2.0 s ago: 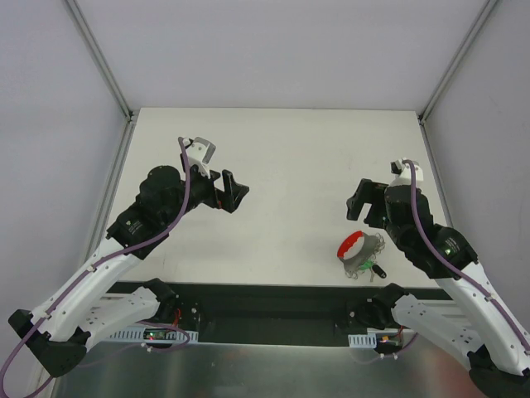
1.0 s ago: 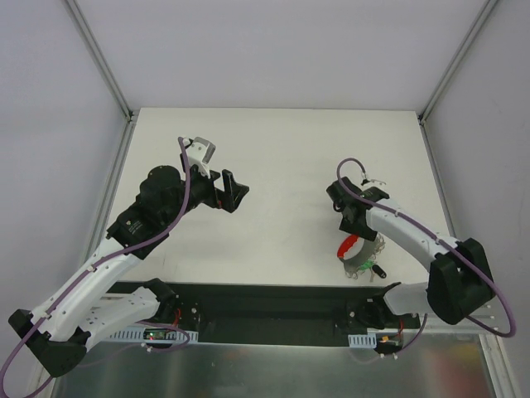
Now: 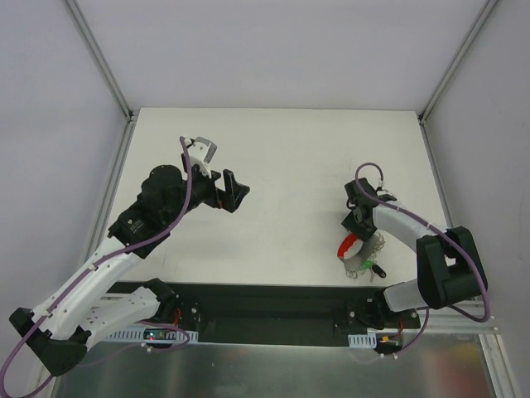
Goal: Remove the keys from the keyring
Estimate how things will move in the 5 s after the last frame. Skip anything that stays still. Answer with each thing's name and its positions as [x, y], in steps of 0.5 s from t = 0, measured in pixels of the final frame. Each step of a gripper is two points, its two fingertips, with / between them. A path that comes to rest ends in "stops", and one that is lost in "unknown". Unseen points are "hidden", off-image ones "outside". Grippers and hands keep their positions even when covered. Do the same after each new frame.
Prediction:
metal keyring holder with red handle: [360, 253] [361, 252] [333, 250] [322, 248] [316, 248] [317, 249] [315, 243] [295, 226] [272, 216] [276, 230] [276, 231]
key with green tag: [367, 266] [367, 266] [346, 261] [337, 260] [331, 260] [331, 260] [309, 249] hidden hidden hidden hidden
key with black tag: [378, 271] [378, 271] [358, 256] [346, 253] [338, 251] [337, 251] [325, 253] hidden hidden hidden hidden
robot's left gripper: [222, 172]/[250, 186] [225, 175]/[252, 187] [245, 220]/[264, 226] [273, 239]/[288, 244] [295, 237]/[307, 242] [308, 246]/[311, 246] [308, 241]/[308, 241] [290, 229]/[291, 229] [264, 214]/[264, 215] [266, 226]/[266, 227] [266, 227]/[266, 228]
robot's right gripper: [350, 229]/[360, 237] [352, 232]/[358, 236] [325, 230]/[329, 233] [309, 229]/[313, 232] [308, 225]/[312, 228] [308, 229]/[312, 232] [314, 215]/[331, 221] [328, 226]/[348, 224] [305, 235]/[319, 227] [293, 240]/[303, 224] [280, 244]/[285, 233]

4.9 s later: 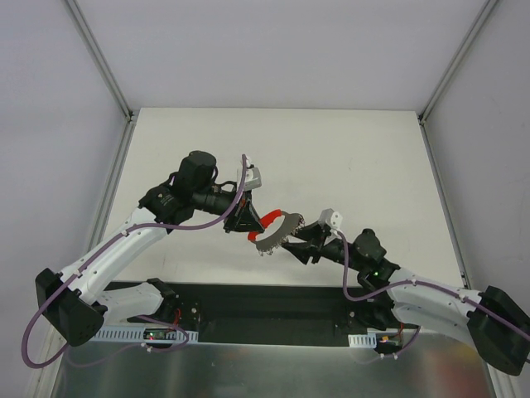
robot's right gripper: [281, 244]/[286, 232] [279, 241]/[282, 234] [283, 236]/[283, 235] [293, 234]/[294, 233] [289, 228]/[290, 228] [288, 228]/[289, 228] [288, 231]/[290, 228] [292, 235]/[297, 228] [290, 236]/[295, 226] [286, 236]/[291, 227] [286, 235]/[289, 229]

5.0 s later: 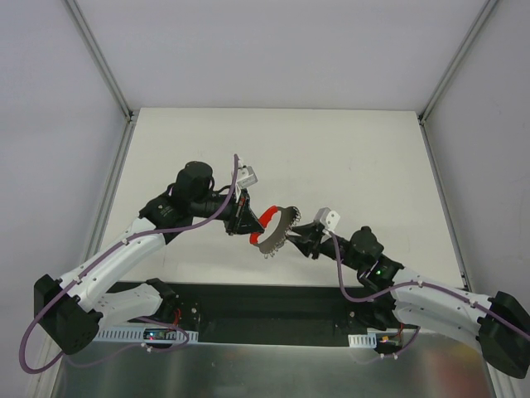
metal keyring holder with red handle: [275, 231] [276, 229] [277, 231] [277, 233] [277, 233] [276, 227] [276, 230] [277, 227] [286, 231] [290, 229] [292, 237]
robot's left gripper: [266, 228]/[266, 228] [266, 226]/[266, 227] [267, 228]/[267, 229] [268, 230]/[268, 230] [268, 230]/[268, 231] [267, 224]/[267, 225] [266, 227]/[267, 227] [267, 225]/[268, 225] [258, 219]/[266, 225] [267, 221]/[272, 231] [284, 232]/[285, 239]
robot's right gripper: [286, 235]/[289, 229] [283, 239]/[288, 231] [283, 238]/[288, 229] [281, 241]/[286, 231] [282, 237]/[284, 233] [291, 225]/[291, 224] [296, 231]/[296, 230] [294, 227]/[295, 226] [295, 223]/[295, 223] [297, 225]/[297, 225] [295, 229]/[295, 228]

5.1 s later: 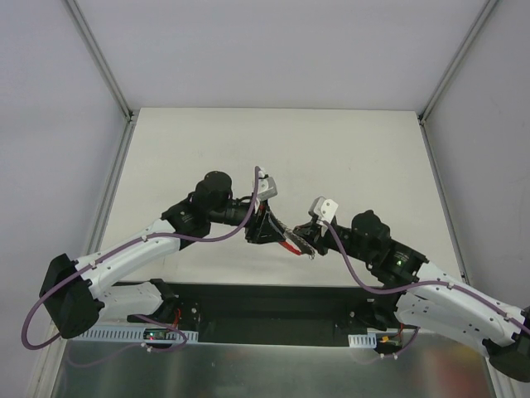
robot's left gripper: [286, 231]/[287, 238] [291, 228]/[291, 234] [294, 231]/[294, 238] [294, 228]/[296, 238] [295, 230]/[296, 234] [296, 231]/[296, 232] [294, 231]/[294, 232] [295, 234]/[295, 235] [295, 235]/[295, 235] [296, 232]/[296, 233] [297, 230]/[297, 231]

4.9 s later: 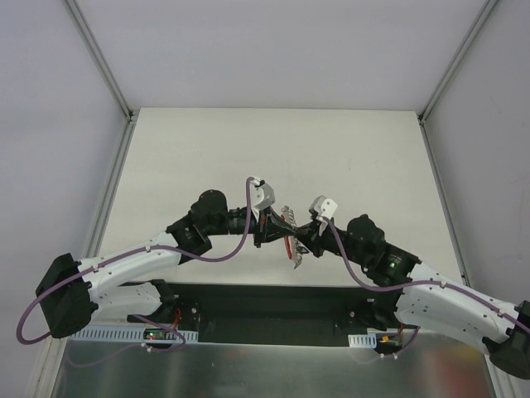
metal keyring holder with red handle: [291, 237] [292, 233] [291, 235] [288, 236] [285, 234] [282, 232] [281, 233] [281, 233] [285, 234] stops
key with green tag: hidden [296, 241] [294, 243] [291, 245] [288, 245] [285, 244] [283, 246] [284, 246] [288, 247] stops
key with black tag: [303, 250] [298, 247] [296, 249] [293, 250] [289, 250] [285, 250] [281, 250] [283, 251] [287, 252] stops
robot's left gripper: [296, 231]/[296, 232] [294, 228]/[294, 229] [293, 228]/[293, 228] [292, 230]/[292, 231] [289, 228]/[289, 229] [284, 221]/[284, 221] [281, 220]/[282, 221] [283, 224]/[283, 225] [286, 227]/[286, 228] stops

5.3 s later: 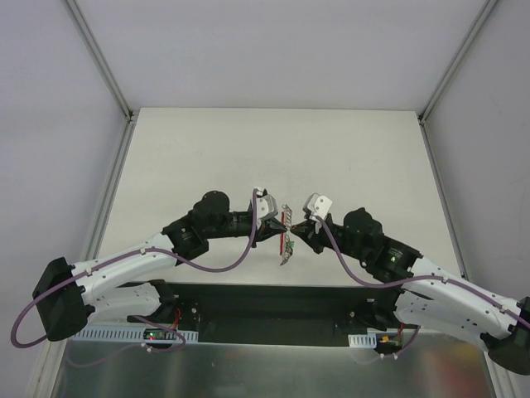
metal keyring holder with red handle: [286, 235] [289, 236] [292, 236] [295, 238] [297, 238] [296, 237] [296, 237] [298, 237] [297, 236] [294, 239] [292, 242]
key with green tag: [291, 245] [294, 245] [296, 246] [301, 247] [305, 248] hidden hidden hidden hidden hidden hidden
key with black tag: [290, 250] [293, 251] [296, 252] [302, 253] [306, 253] hidden hidden hidden hidden hidden hidden
robot's left gripper: [287, 227]/[288, 228] [291, 229]/[291, 230] [295, 232]/[295, 232] [298, 233]/[298, 233] [299, 233]/[299, 234] [299, 231]/[299, 232] [297, 231]/[297, 231] stops
robot's right gripper: [292, 228]/[292, 228] [297, 228]/[298, 227] [301, 226]/[302, 225] [301, 226]/[302, 225] [302, 227]/[303, 226] [301, 222]/[302, 221] [300, 221]/[300, 220] [297, 220]/[297, 219] [296, 218]/[297, 215] [294, 216]/[296, 208] [291, 214]/[294, 200]

